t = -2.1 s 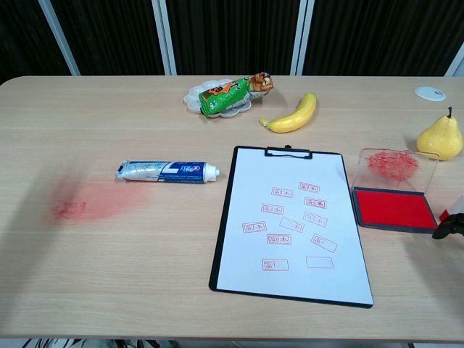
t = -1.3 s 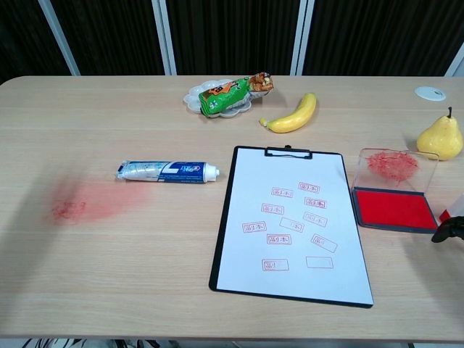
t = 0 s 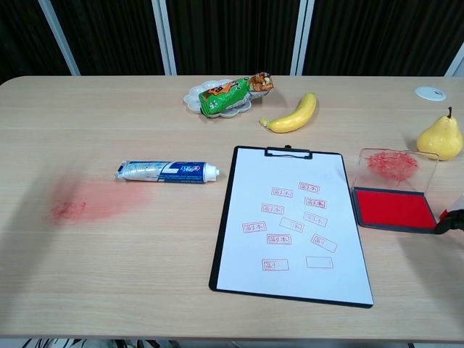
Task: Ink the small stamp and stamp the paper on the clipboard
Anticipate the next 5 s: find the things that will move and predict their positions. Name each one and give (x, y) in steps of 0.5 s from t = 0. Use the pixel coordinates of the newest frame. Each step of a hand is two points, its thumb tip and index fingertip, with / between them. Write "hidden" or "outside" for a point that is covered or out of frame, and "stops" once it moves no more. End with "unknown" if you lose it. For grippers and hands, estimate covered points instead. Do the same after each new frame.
small white and red stamp: (456, 212) (456, 212) (456, 212) (456, 212) (457, 212) (458, 212) (457, 211) (457, 210) (455, 210) (456, 209) (447, 203)
right robot hand: (458, 227)/(434, 231) (463, 207)/(428, 156) (458, 225)/(427, 177) (452, 224)/(434, 193) (455, 220)/(446, 199) (458, 217)/(452, 201) (460, 215)/(454, 200) (461, 214)/(456, 199) (460, 213)/(455, 199) (457, 212)/(453, 196) (442, 207)/(439, 191)

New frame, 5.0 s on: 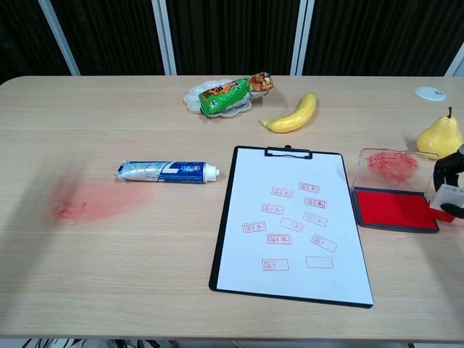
small white and red stamp: (447, 203) (401, 191) (395, 200) (395, 203) (390, 189) (389, 194) (386, 199) (360, 188) (319, 192) (285, 211) (263, 230)
right robot hand: (442, 207)/(439, 191) (397, 192)/(395, 177) (391, 202)/(389, 187) (390, 206)/(388, 191) (385, 191)/(384, 176) (384, 196)/(382, 181) (381, 201)/(379, 186) (356, 191)/(354, 175) (315, 195)/(312, 177) (281, 215)/(278, 196) (259, 234)/(257, 215)

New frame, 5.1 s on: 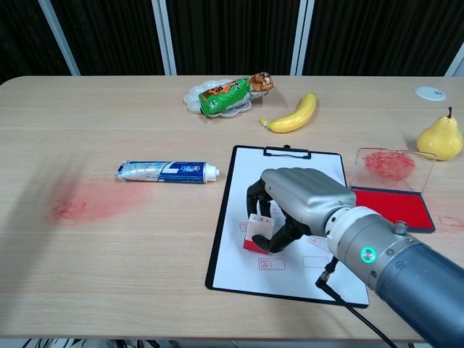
small white and red stamp: (258, 233) (246, 235) (246, 236) (244, 237) (243, 237) (243, 237) (243, 237) (242, 238) (243, 238) (245, 230) (257, 198)
right robot hand: (254, 238)/(252, 218) (241, 239)/(240, 219) (241, 240)/(239, 220) (239, 243)/(237, 222) (239, 243)/(236, 222) (239, 243)/(236, 222) (238, 244)/(236, 222) (238, 244)/(236, 223) (239, 245)/(237, 223) (240, 237)/(239, 215) (252, 203)/(251, 181)

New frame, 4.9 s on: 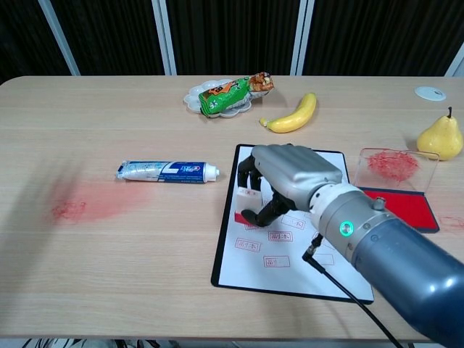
small white and red stamp: (248, 207) (291, 161) (409, 152) (460, 181) hidden hidden (463, 217) (463, 219) (463, 222) hidden hidden
right robot hand: (244, 212)/(242, 190) (287, 167)/(286, 144) (403, 157)/(401, 136) (460, 183)/(457, 165) outside outside outside outside outside outside outside

